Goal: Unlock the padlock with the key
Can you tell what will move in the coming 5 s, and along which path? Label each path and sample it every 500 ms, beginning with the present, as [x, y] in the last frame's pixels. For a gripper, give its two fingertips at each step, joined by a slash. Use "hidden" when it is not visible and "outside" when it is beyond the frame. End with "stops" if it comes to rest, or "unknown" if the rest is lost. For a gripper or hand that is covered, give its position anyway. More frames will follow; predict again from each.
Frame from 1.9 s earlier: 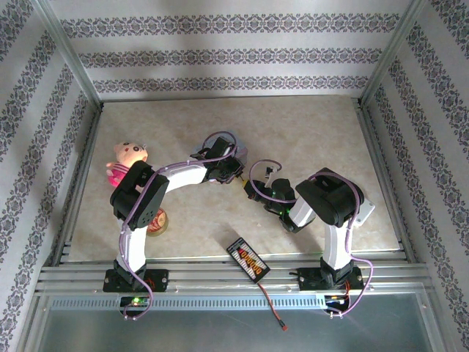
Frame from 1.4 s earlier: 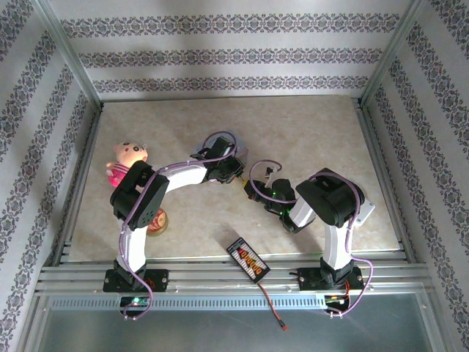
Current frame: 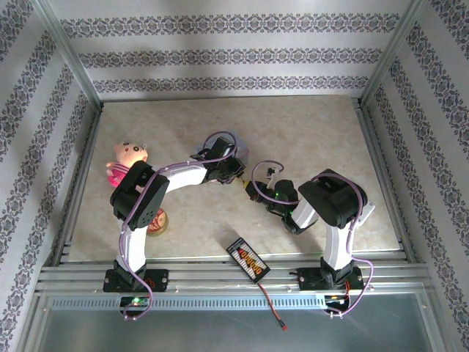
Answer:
small key: [244, 181] [244, 181] [243, 180] [244, 180] [244, 179] [243, 178] [244, 176] [244, 174] stops
robot's right gripper: [246, 183]/[246, 183] [246, 183]/[246, 183] [245, 183]/[245, 183] [246, 182]/[246, 182] [246, 180]/[246, 180] [245, 180]/[245, 180] [246, 177]/[246, 177] [247, 173]/[247, 173] stops

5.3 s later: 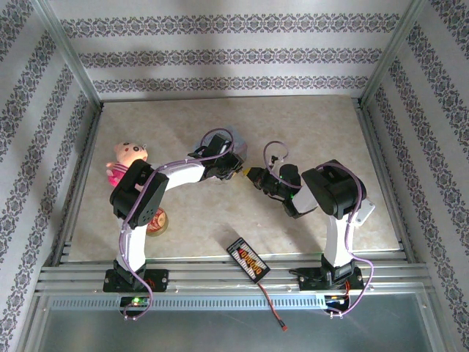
translucent plastic box: [221, 153] [221, 153] [222, 153] [224, 151] [227, 149] [232, 148] stops
small black padlock: [238, 169] [238, 169] [239, 168] [241, 166] [243, 165] [247, 166] stops
robot's left gripper: [237, 171]/[241, 166] [237, 171]/[242, 166] [238, 171]/[242, 166] [239, 169]/[243, 164] [244, 167]/[247, 162] [247, 169]/[251, 164] stops
robot's right gripper: [245, 172]/[245, 172] [244, 172]/[244, 172] [244, 170]/[244, 170] [243, 168]/[243, 168] [247, 166]/[250, 168] [255, 168]/[259, 171] [257, 172]/[259, 174] [254, 167]/[255, 168] [252, 167]/[253, 168] stops

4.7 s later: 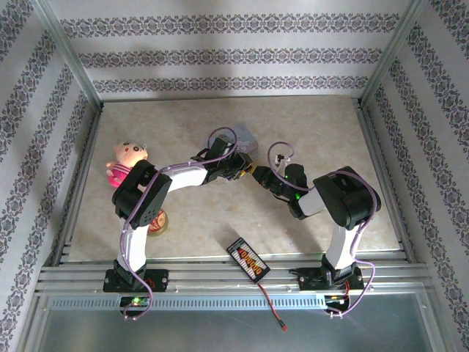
robot's left gripper: [247, 170]/[251, 165] [245, 170]/[250, 164] [247, 174]/[255, 164] [240, 175]/[248, 166] [239, 172]/[243, 167] [239, 170]/[244, 164] [241, 166]/[243, 163] [240, 165]/[241, 164] [240, 167]/[241, 167] stops
robot's right gripper: [252, 170]/[252, 171] [250, 169]/[250, 169] [250, 169]/[250, 169] [249, 169]/[249, 169] [249, 169]/[249, 169] [248, 168]/[248, 168] [249, 167]/[249, 168] [253, 167]/[254, 169] [248, 173]/[253, 171] [247, 183]/[254, 180] [247, 179]/[253, 175]

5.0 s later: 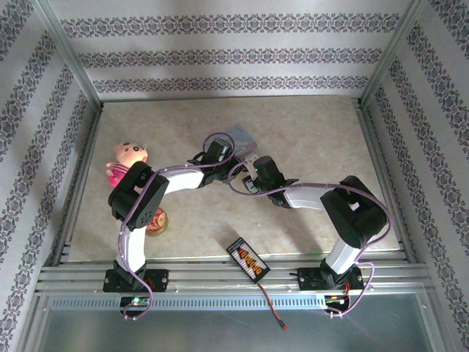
small black padlock: [240, 166] [239, 166] [239, 166] [241, 162] [244, 160] [247, 158] [247, 159] [246, 161] [244, 162] [241, 161] [239, 160]
small key: [245, 171] [242, 172] [242, 171] [244, 167] [248, 164] [253, 160] [253, 161] [252, 163] [249, 165] [245, 165] [242, 165]
robot's left gripper: [242, 169]/[243, 169] [242, 169]/[242, 168] [241, 168]/[241, 167] [240, 168]/[240, 167] [240, 167]/[241, 166] [241, 167]/[243, 164] [234, 178]/[243, 166] [226, 172]/[241, 155] [215, 170]/[230, 153] [208, 169]/[223, 152] [207, 170]/[222, 153]
robot's right gripper: [246, 179]/[253, 175] [244, 174]/[249, 170] [245, 172]/[245, 172] [244, 171]/[244, 171] [246, 170]/[246, 170] [249, 167]/[249, 167] [256, 157]/[256, 157] [253, 161]/[253, 161] [250, 165]/[250, 165] [245, 166]/[245, 166] [243, 164]/[243, 164]

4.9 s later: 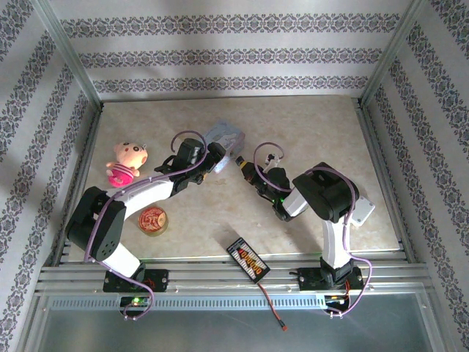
small black padlock: [239, 160] [238, 160] [236, 160] [234, 165] [234, 167] [232, 166] [229, 166] [232, 166] [235, 164] stops
small key: [243, 165] [241, 165] [239, 165] [239, 168] [240, 169] [237, 168] [232, 167] [236, 167] [239, 165] stops
robot's left gripper: [207, 170]/[221, 153] [207, 170]/[222, 153] [207, 170]/[222, 152] [206, 170]/[221, 152] [207, 170]/[221, 152] [204, 168]/[218, 150] [203, 168]/[216, 150] [188, 162]/[206, 146] [179, 159]/[201, 147] stops
robot's right gripper: [243, 164]/[243, 164] [242, 163]/[242, 163] [238, 160]/[238, 160] [237, 166]/[242, 167] [242, 166]/[249, 168] [234, 166]/[249, 167] [230, 168]/[244, 168] [236, 169]/[244, 169] stops

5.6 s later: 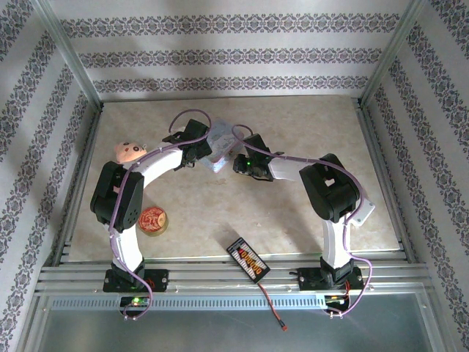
small key: [240, 164] [239, 163] [238, 162] [238, 162] [238, 162] [238, 162] [238, 162] [238, 162] [238, 162] [239, 159] [243, 153]

